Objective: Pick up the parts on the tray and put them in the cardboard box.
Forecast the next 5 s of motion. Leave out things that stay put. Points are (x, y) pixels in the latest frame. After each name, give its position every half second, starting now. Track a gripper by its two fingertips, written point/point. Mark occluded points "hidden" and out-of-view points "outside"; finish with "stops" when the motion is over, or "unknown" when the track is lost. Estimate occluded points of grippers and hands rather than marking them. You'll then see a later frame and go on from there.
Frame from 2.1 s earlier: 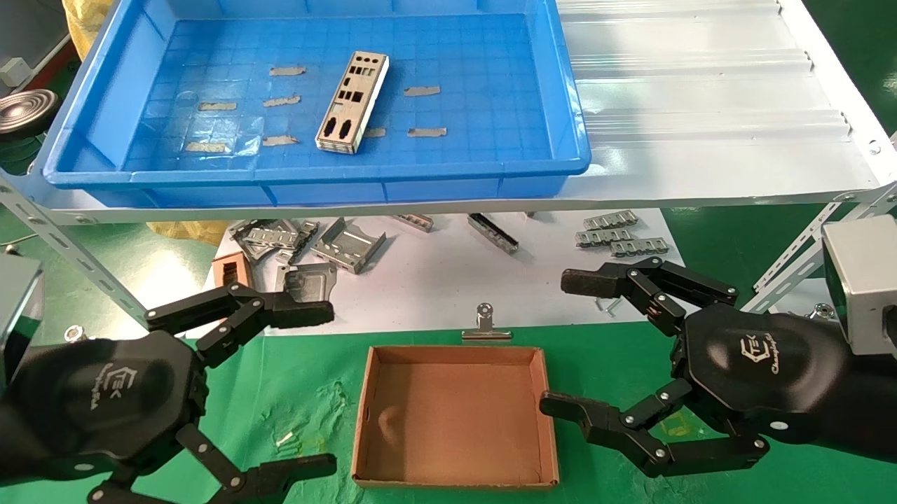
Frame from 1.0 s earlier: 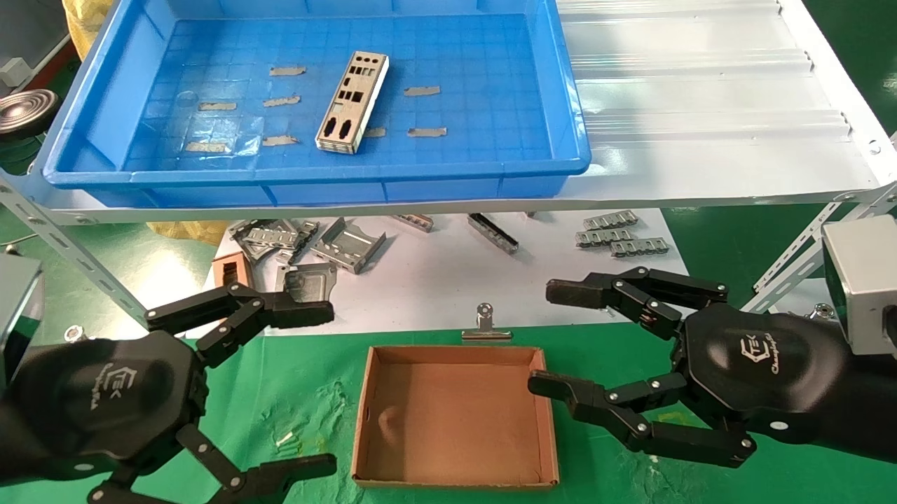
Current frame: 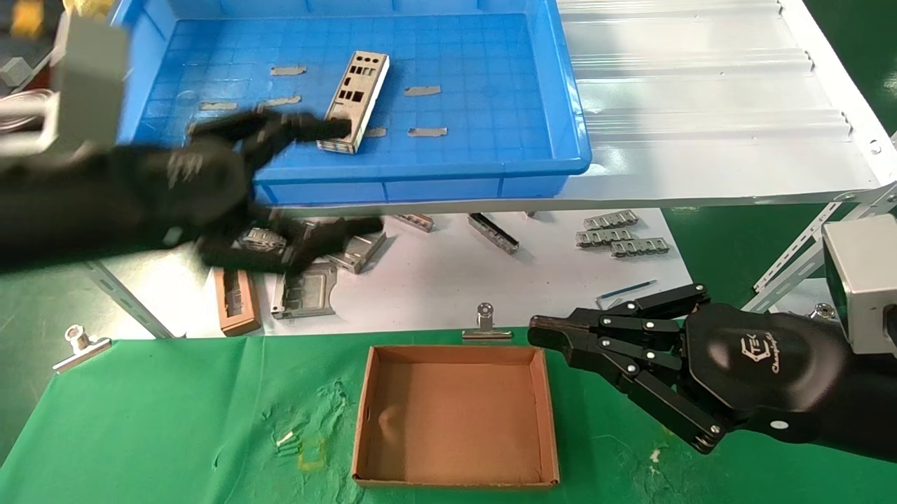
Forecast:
metal I/O shield plate: (353, 101) (353, 101) (353, 101) (353, 101) (351, 99) (345, 92) (337, 82) (352, 85) (383, 97) (411, 305) (444, 382)
metal I/O shield plate: (353, 105) (353, 105) (353, 105) (353, 105) (351, 104) (346, 101) (338, 96) stops
robot's left gripper: (371, 222)/(346, 144) (395, 108)/(359, 61) (397, 92)/(357, 55) (392, 92)/(351, 58) (383, 93)/(347, 63) (373, 82)/(352, 64) (365, 66)/(349, 53) (377, 44)/(361, 30) (417, 71)/(406, 49) (434, 275)/(435, 244) (457, 392)/(461, 366)
robot's right gripper: (529, 333)/(531, 321) (530, 330)/(531, 324) (530, 330)/(531, 324) (529, 339)/(533, 315) (534, 366)/(543, 294) (545, 391)/(557, 280) (549, 399)/(562, 276) stops

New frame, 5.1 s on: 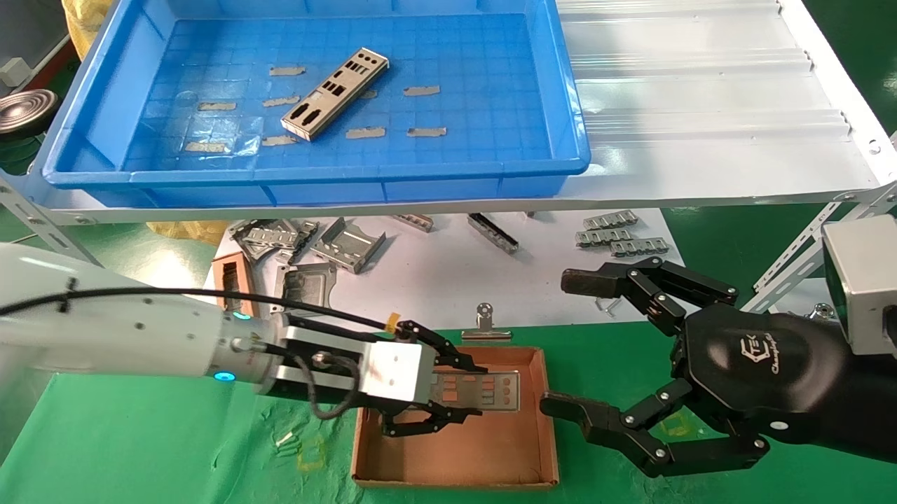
robot's left gripper: (462, 394)/(466, 370) (470, 405)/(472, 382) (475, 410)/(478, 375) (489, 425)/(487, 363) (481, 428)/(476, 353) (457, 415)/(446, 334) (418, 410)/(406, 321) (367, 422)/(359, 319) (321, 453)/(321, 329) stops

